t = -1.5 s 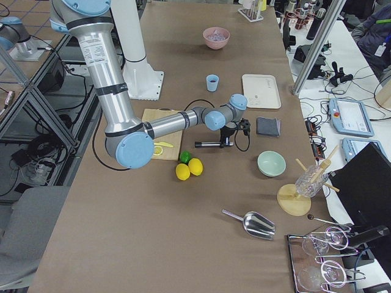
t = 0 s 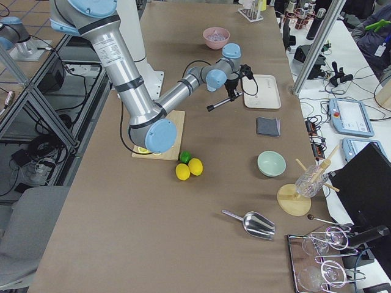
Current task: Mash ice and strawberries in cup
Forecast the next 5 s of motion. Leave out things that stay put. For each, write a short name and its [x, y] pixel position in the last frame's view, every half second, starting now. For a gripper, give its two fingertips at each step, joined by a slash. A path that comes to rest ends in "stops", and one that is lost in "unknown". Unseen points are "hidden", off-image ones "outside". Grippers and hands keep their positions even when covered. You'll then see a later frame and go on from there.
steel muddler with black tip: [224, 101] [224, 87] [224, 74] [217, 60] [214, 58] [215, 61] [215, 67] [215, 65] [216, 59] stops
robot's right gripper: [230, 99]/[232, 102] [228, 83]/[231, 86] [227, 69]/[230, 72] [219, 49]/[222, 50] [214, 51]/[217, 53] [217, 52]/[220, 54] [217, 58]/[220, 60] [216, 58]/[220, 60] [217, 49]/[221, 50] [217, 57]/[221, 58] [218, 58]/[221, 59]

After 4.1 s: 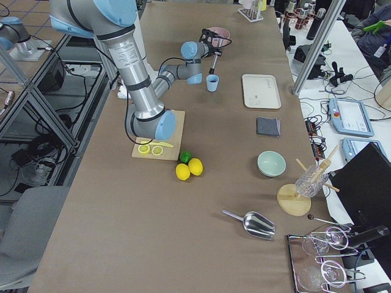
steel muddler with black tip: [216, 57] [217, 57] [217, 56] [218, 55] [216, 54] [212, 69] [210, 89] [210, 112] [210, 134] [211, 140] [212, 147]
robot's right gripper: [217, 49]/[221, 51] [217, 58]/[221, 60] [218, 56]/[222, 58] [220, 45]/[223, 47] [220, 45]/[223, 48] [219, 62]/[220, 65] [214, 91]/[214, 95] [217, 119]/[217, 122] [217, 134]/[217, 138] [218, 142]/[218, 146] [219, 147]/[220, 151]

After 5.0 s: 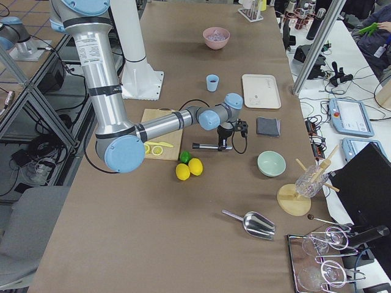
robot's right gripper: [219, 147]/[220, 150] [220, 148]/[220, 152] [219, 149]/[220, 152] [219, 149]/[219, 152] [219, 147]/[220, 154] [221, 141]/[222, 154] [231, 136]/[232, 149] [240, 140]/[244, 155] [231, 167]/[237, 185] [204, 199]/[208, 221] [198, 204]/[199, 227]

